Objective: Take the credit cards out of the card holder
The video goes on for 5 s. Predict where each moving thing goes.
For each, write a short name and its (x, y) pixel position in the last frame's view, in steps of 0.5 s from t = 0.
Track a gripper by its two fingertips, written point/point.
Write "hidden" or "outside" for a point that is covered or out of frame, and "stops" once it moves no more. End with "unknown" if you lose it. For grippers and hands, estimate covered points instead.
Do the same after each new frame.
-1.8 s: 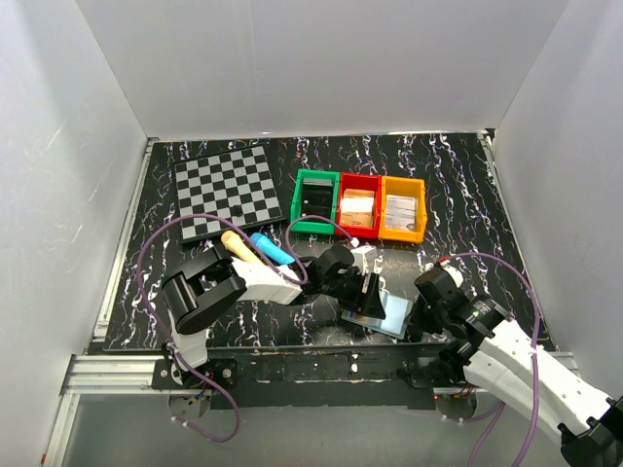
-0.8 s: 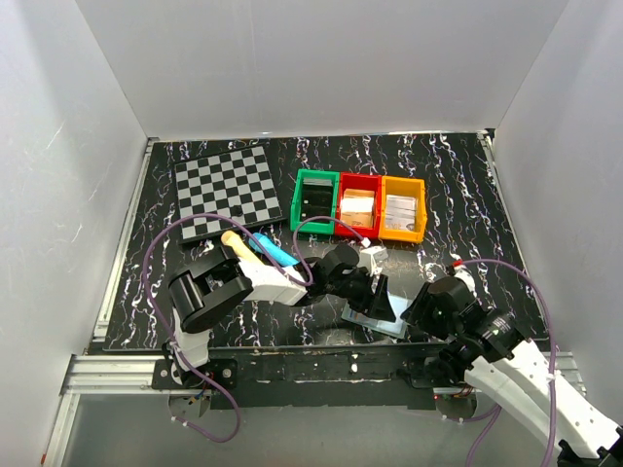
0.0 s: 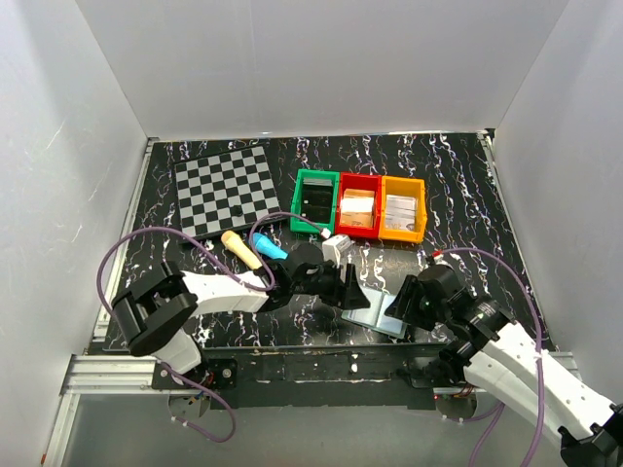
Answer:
robot's left gripper: (355, 298)/(370, 303) (354, 305)/(370, 310) (358, 308)/(373, 312) (365, 311)/(379, 316) (368, 313)/(382, 318) (371, 315)/(385, 320) (367, 314)/(381, 319) (362, 311)/(376, 315) stops
robot's right gripper: (387, 312)/(403, 318) (384, 309)/(400, 315) (384, 310)/(400, 316) (384, 313)/(401, 319) (382, 320)/(399, 326) (385, 325)/(394, 328) (391, 324)/(391, 324) (393, 325)/(393, 325) (393, 325)/(393, 325) (385, 320)/(400, 324) (377, 319)/(394, 325)

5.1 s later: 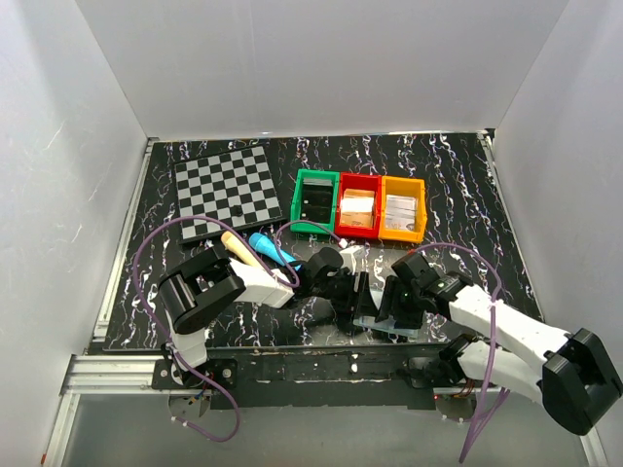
robot's left gripper: (366, 311)/(379, 314) (367, 312)/(379, 315) (368, 313)/(379, 316) (367, 313)/(378, 316) (379, 309)/(389, 313) (402, 329)/(412, 335) (367, 294)/(380, 298) (361, 302)/(377, 304) (363, 305)/(379, 308) (366, 305)/(382, 309) (374, 309)/(390, 314)
robot's right gripper: (376, 319)/(394, 325) (378, 322)/(382, 323) (384, 320)/(389, 321) (382, 310)/(396, 314) (401, 308)/(416, 314) (412, 307)/(427, 314) (393, 307)/(401, 310) (396, 322)/(398, 323) stops

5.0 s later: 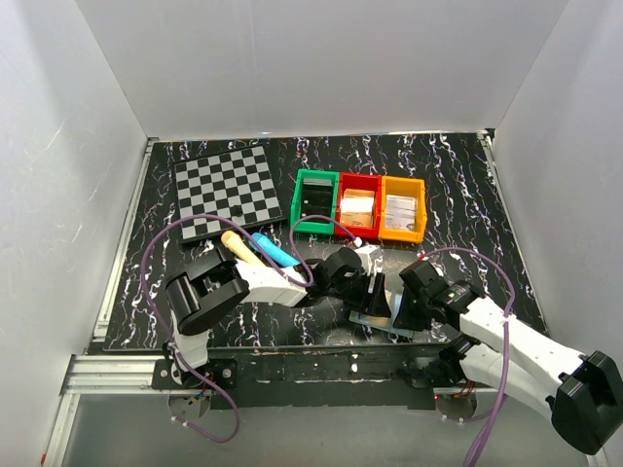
light blue card holder: (383, 312) (383, 312) (384, 312) (384, 312) (384, 312) (384, 311) (375, 310) (364, 309) stops
orange credit card: (376, 308) (375, 308) (375, 308) (374, 308) (374, 308) (373, 308) (363, 307) (353, 307) stops
robot's left gripper: (374, 309)/(390, 315) (376, 310)/(392, 315) (395, 314)/(410, 321) (377, 305)/(391, 311) (348, 303)/(363, 307) (340, 306)/(354, 309) (336, 305)/(350, 308) (332, 307)/(348, 310) (340, 307)/(354, 308) (341, 303)/(355, 304) (346, 300)/(360, 301)
robot's right gripper: (395, 324)/(399, 325) (396, 311)/(413, 317) (410, 309)/(427, 315) (407, 310)/(420, 315) (387, 303)/(398, 308) (378, 305)/(389, 309) (363, 309)/(373, 312) (352, 306)/(364, 309) stops

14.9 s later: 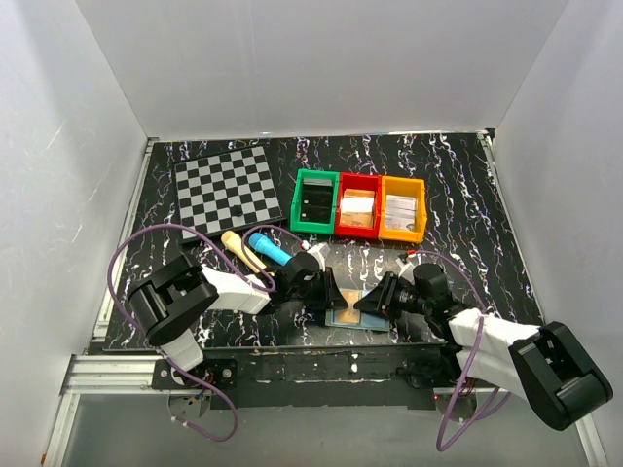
orange credit card: (348, 306) (347, 306) (348, 305) (352, 305) (354, 306) (354, 306) (356, 306) (361, 306) (365, 305) (360, 303) (355, 302)
robot's left gripper: (344, 305)/(347, 305) (347, 305)/(349, 304) (347, 303)/(350, 303) (347, 304)/(348, 303) (345, 304)/(347, 304) (345, 305)/(346, 304) (345, 305)/(346, 305) (343, 305)/(344, 305) (341, 305)/(343, 305) (338, 293)/(348, 292) (310, 267)/(326, 270)
robot's right gripper: (354, 304)/(358, 307) (354, 303)/(356, 304) (357, 303)/(358, 303) (359, 304)/(360, 304) (361, 304)/(362, 305) (362, 304)/(362, 304) (364, 305)/(364, 305) (370, 304)/(370, 304) (376, 306)/(376, 306) (379, 303)/(379, 303) (365, 300)/(365, 300)

